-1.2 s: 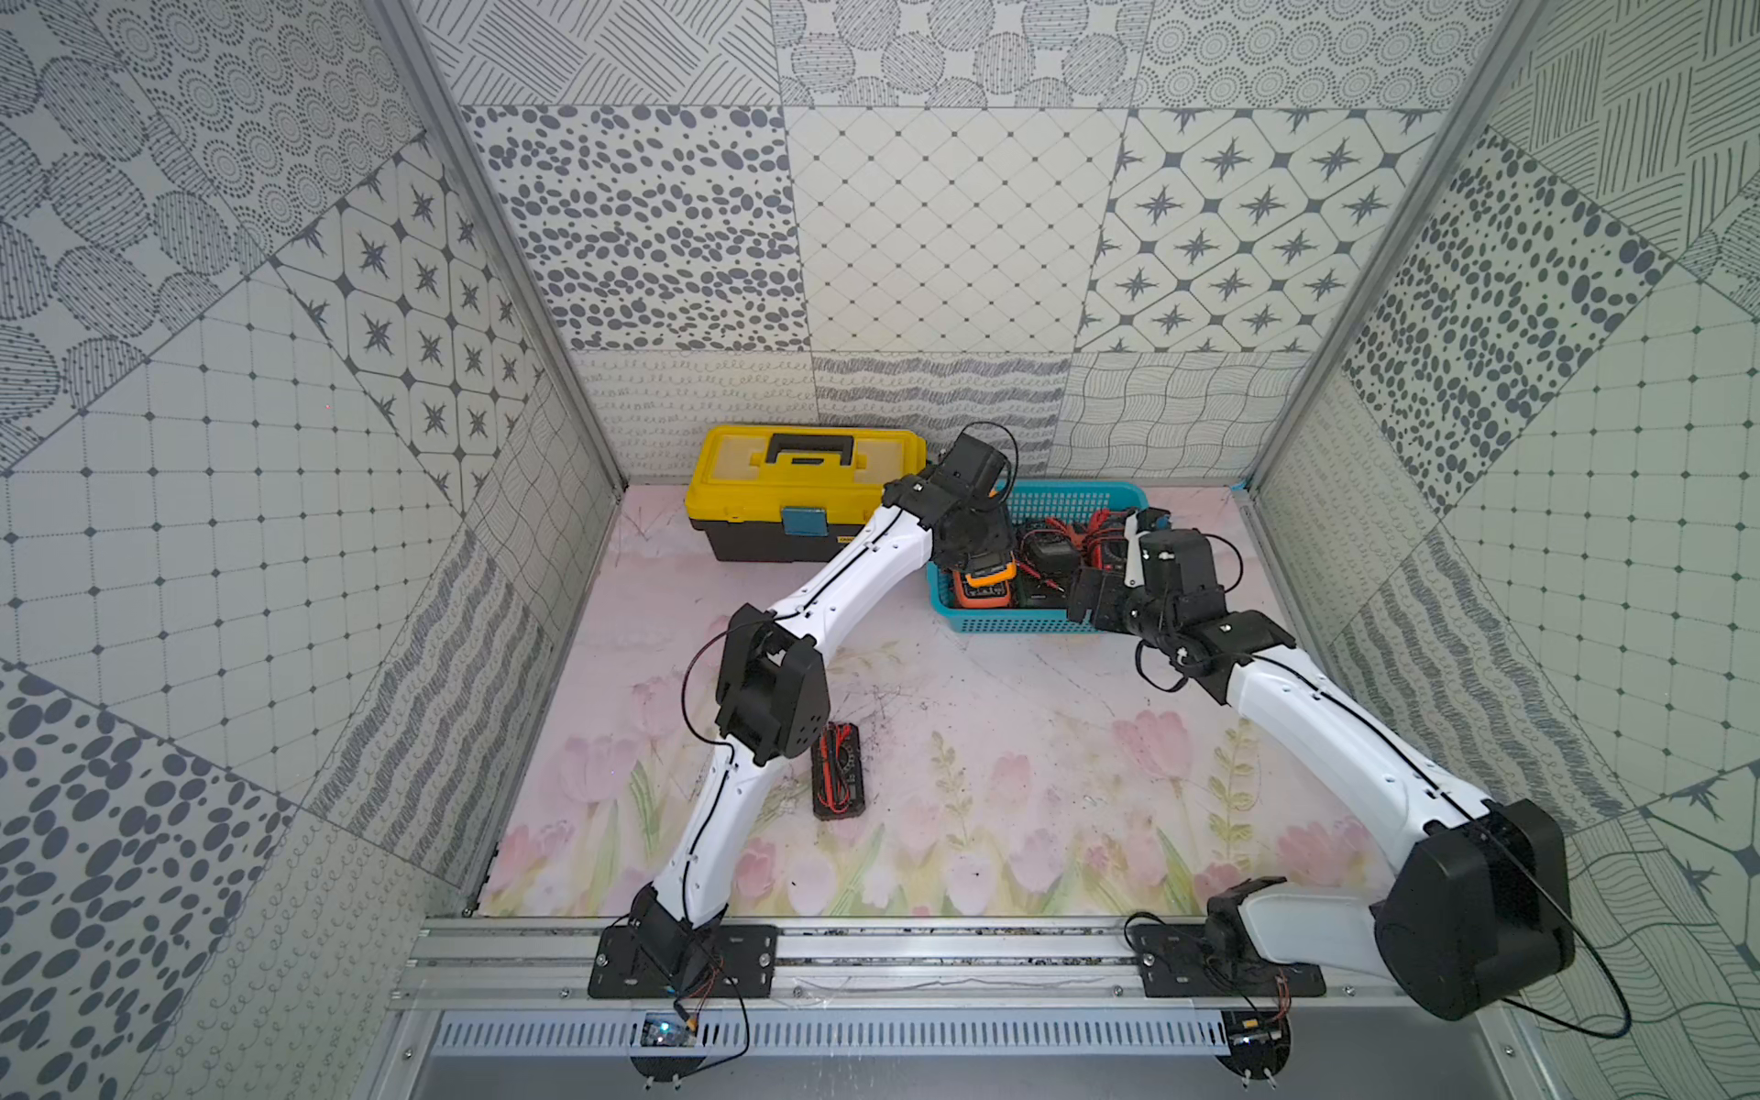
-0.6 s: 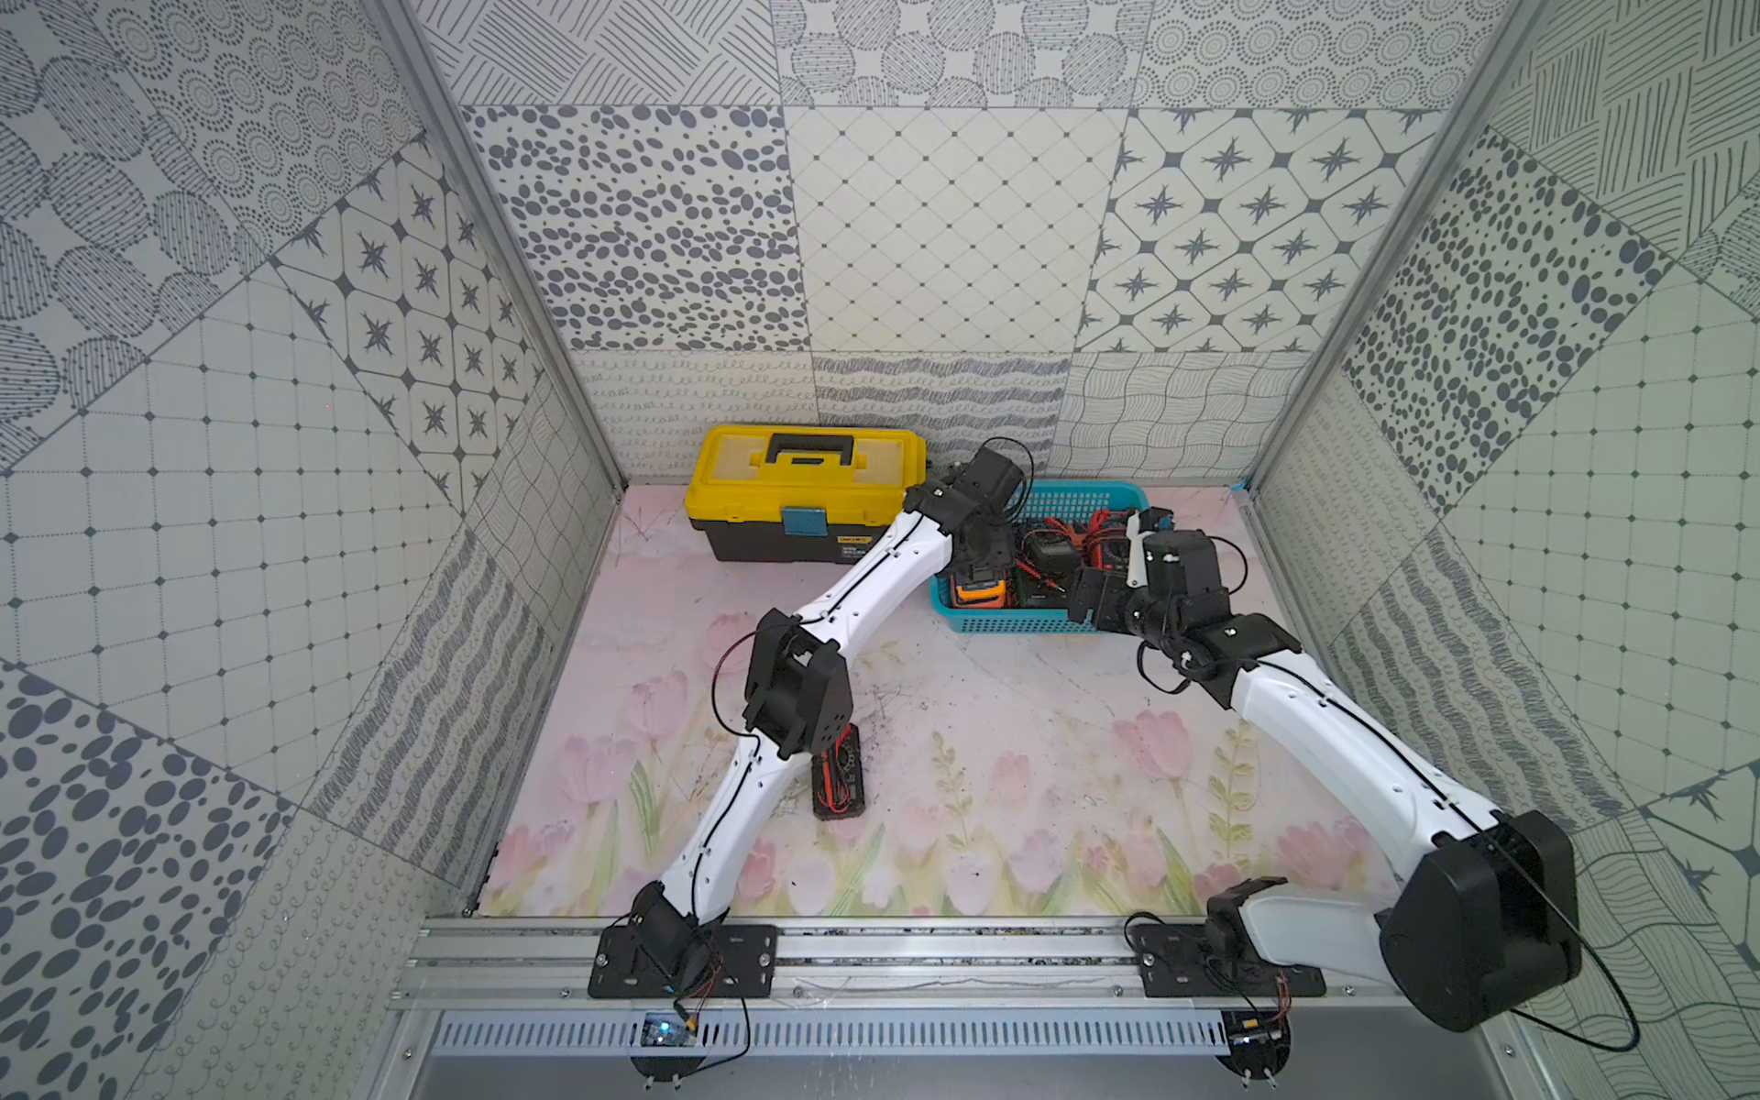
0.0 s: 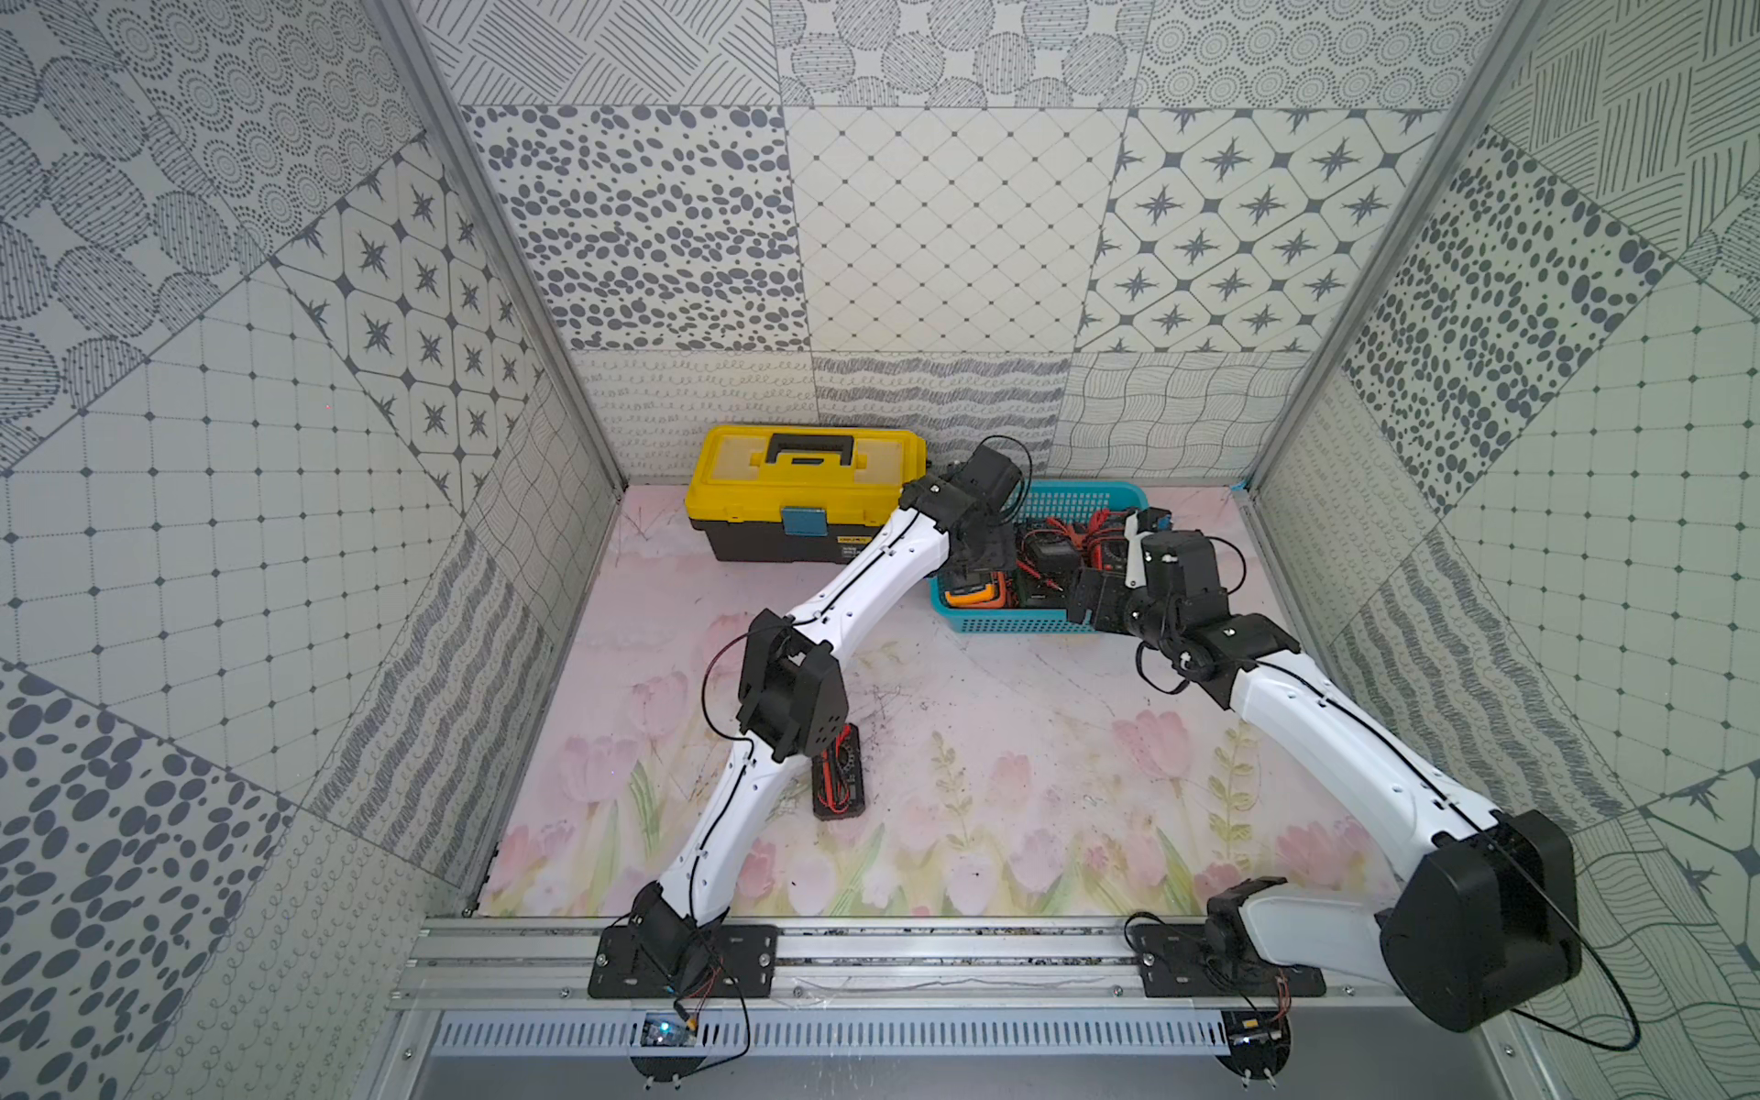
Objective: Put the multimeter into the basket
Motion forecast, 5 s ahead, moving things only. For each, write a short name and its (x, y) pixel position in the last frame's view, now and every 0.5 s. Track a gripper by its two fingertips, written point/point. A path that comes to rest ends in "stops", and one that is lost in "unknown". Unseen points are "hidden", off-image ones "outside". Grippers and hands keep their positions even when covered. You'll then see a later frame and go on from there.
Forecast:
black multimeter with red leads: (836, 770) (836, 770) (836, 770) (836, 770) (835, 770) (834, 770) (866, 759) (902, 717) (959, 642) (1094, 537) (1113, 535)
robot's left gripper: (945, 562)/(1004, 557) (936, 544)/(1004, 539) (784, 600)/(853, 577) (656, 692)/(715, 638) (642, 699)/(696, 637) (650, 696)/(701, 635) (653, 690)/(704, 629) (656, 691)/(707, 632) (660, 688)/(711, 630) (670, 680)/(722, 624) (683, 676)/(734, 623)
robot's right gripper: (1064, 584)/(1128, 595) (1049, 583)/(1116, 589) (930, 643)/(996, 630) (825, 739)/(889, 715) (807, 772)/(870, 747) (806, 779)/(869, 750) (845, 774)/(889, 752) (877, 763)/(921, 742) (928, 644)/(978, 630) (1079, 540)/(1132, 537) (1097, 531)/(1145, 529)

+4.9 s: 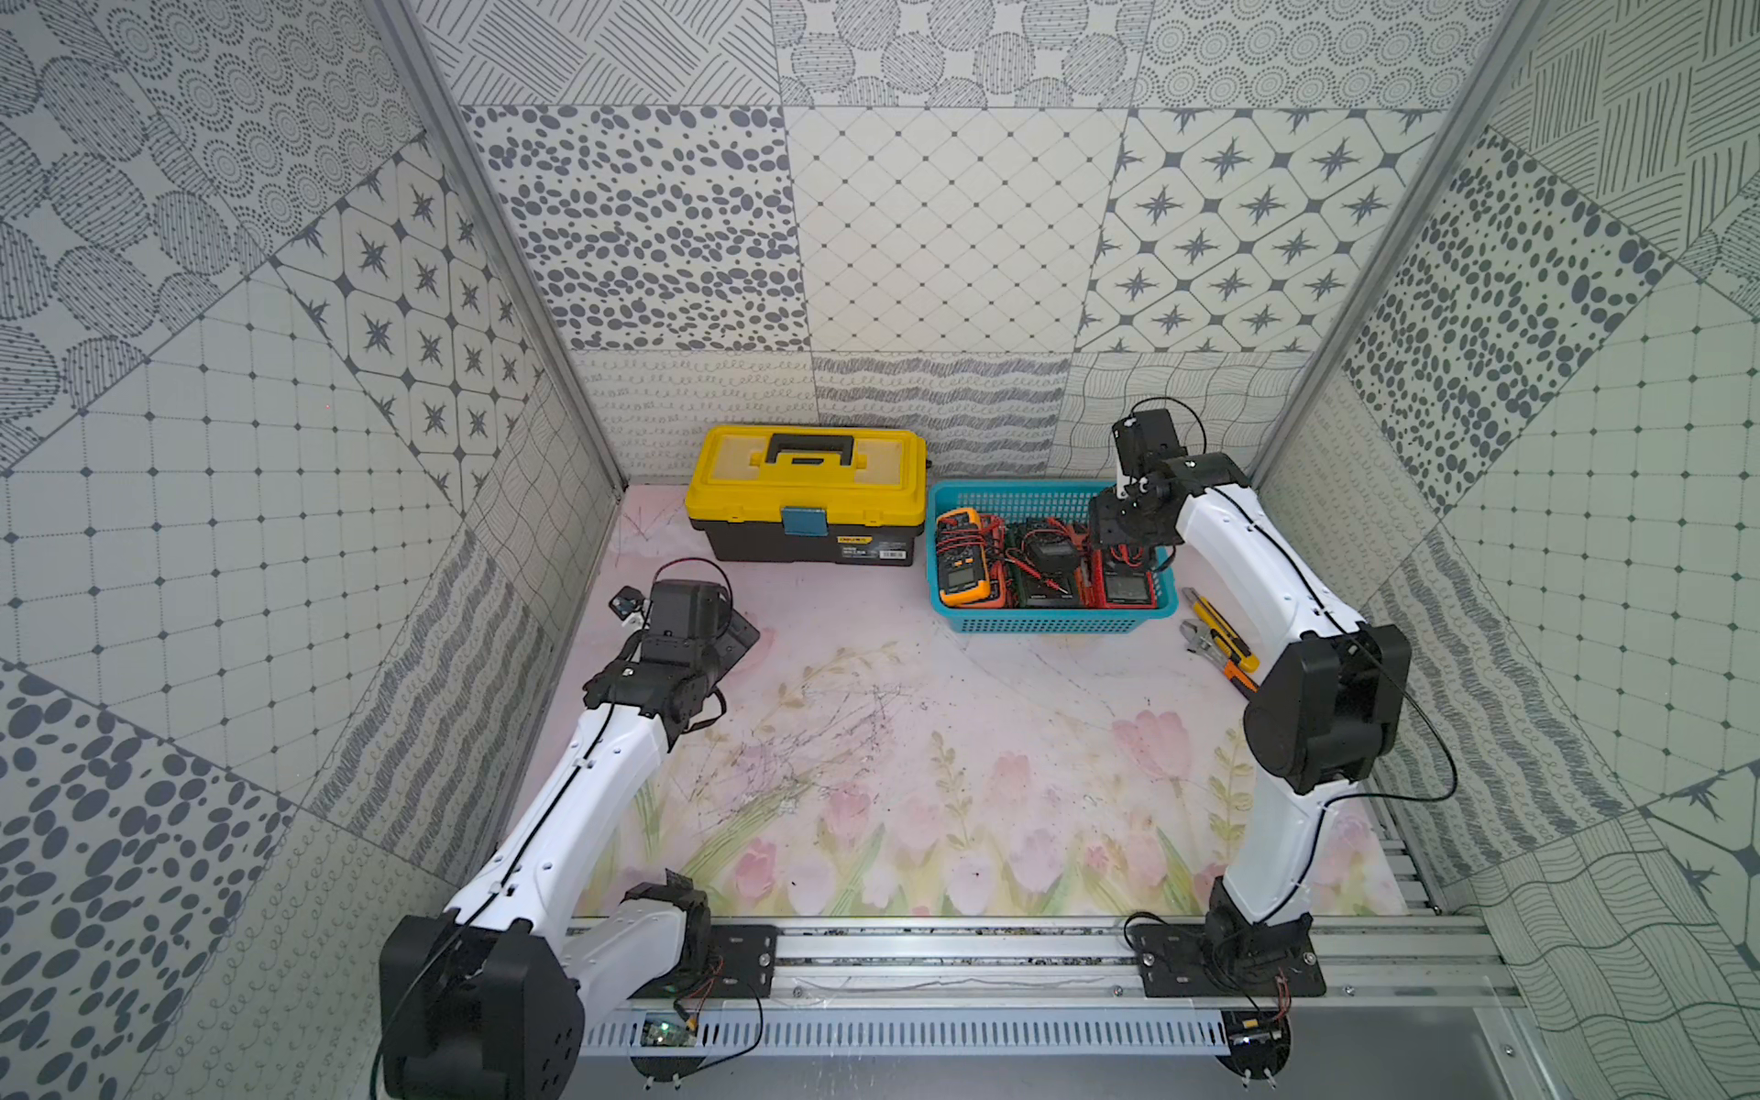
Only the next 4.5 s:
robot's left gripper: (681, 677)/(733, 623) (688, 677)/(740, 624) (692, 672)/(743, 619) (693, 668)/(744, 617) (693, 664)/(746, 613) (689, 672)/(748, 634) (703, 657)/(767, 640) (708, 652)/(774, 647) (720, 644)/(783, 642) (723, 639)/(786, 638)
robot's right gripper: (1097, 532)/(1147, 530) (1082, 552)/(1127, 550) (1079, 551)/(1124, 550) (1069, 543)/(1132, 542) (1100, 539)/(1171, 544) (1170, 645)/(1244, 670) (1174, 640)/(1246, 662) (1139, 632)/(1208, 643) (1120, 632)/(1186, 635) (1129, 622)/(1195, 628)

